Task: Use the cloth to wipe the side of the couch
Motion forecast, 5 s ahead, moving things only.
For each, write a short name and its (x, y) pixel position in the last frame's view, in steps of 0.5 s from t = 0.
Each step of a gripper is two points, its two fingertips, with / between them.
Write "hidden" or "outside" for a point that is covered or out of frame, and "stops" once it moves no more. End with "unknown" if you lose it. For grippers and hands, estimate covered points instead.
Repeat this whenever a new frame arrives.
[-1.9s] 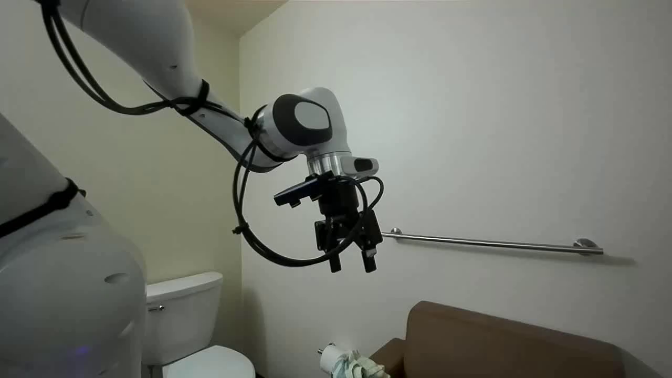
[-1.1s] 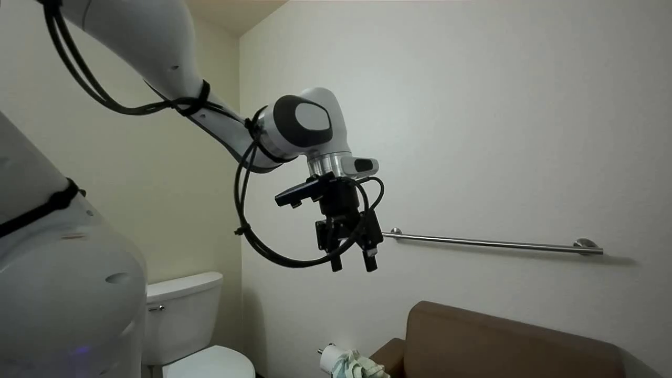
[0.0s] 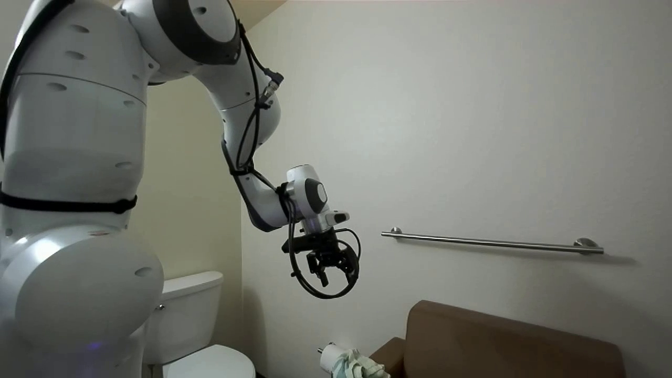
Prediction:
pale green and white cloth: (359, 371) (359, 371) (359, 371) (359, 371) (359, 371) (359, 371) (358, 375) (358, 377) (353, 374) (347, 370) (347, 358)
gripper: (351, 286)/(327, 287) (351, 286)/(327, 287) (367, 325)/(342, 324) (368, 327)/(344, 326) (363, 340)/(339, 337) (368, 372)/(344, 367) outside outside outside (347, 375)/(344, 375) (350, 363)/(347, 363)

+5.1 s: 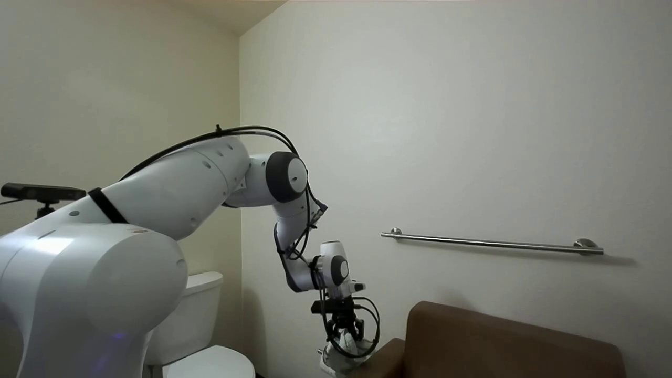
pale green and white cloth: (348, 354) (341, 348) (334, 342) (331, 340) (333, 359) (331, 373) (327, 376) hidden hidden hidden hidden
gripper: (351, 352)/(349, 352) (338, 333)/(336, 333) (330, 346)/(329, 347) (339, 329)/(338, 330) (338, 349)/(336, 350) outside outside outside outside outside outside

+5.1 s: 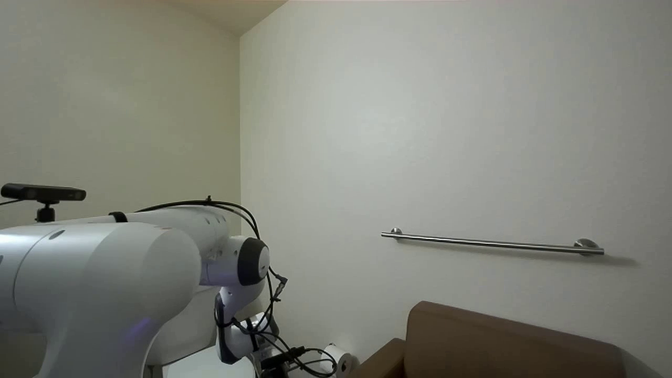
pale green and white cloth: hidden hidden (330, 376) (330, 377) hidden hidden hidden hidden hidden (316, 377) (328, 377)

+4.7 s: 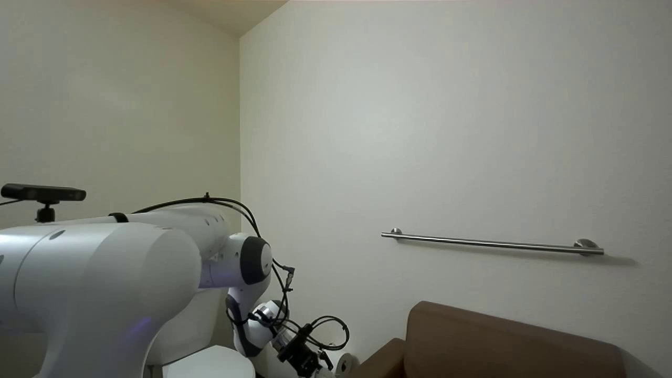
pale green and white cloth: (327, 377) (329, 377) hidden hidden hidden hidden (295, 375) (302, 377) hidden hidden hidden
gripper: outside outside outside outside outside outside (300, 372)/(299, 373) outside outside outside outside

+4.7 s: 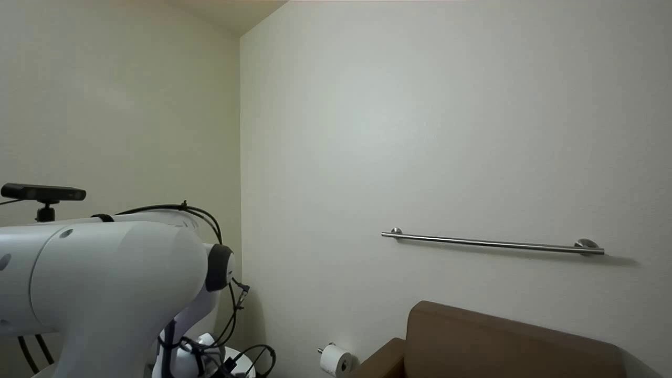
pale green and white cloth: hidden hidden (352, 373) (353, 373) (354, 374) (354, 373) (354, 372) (359, 371) (367, 370) stops
gripper: outside outside (346, 372)/(345, 373) outside outside outside outside/(357, 374) outside outside outside (391, 371)/(380, 366)

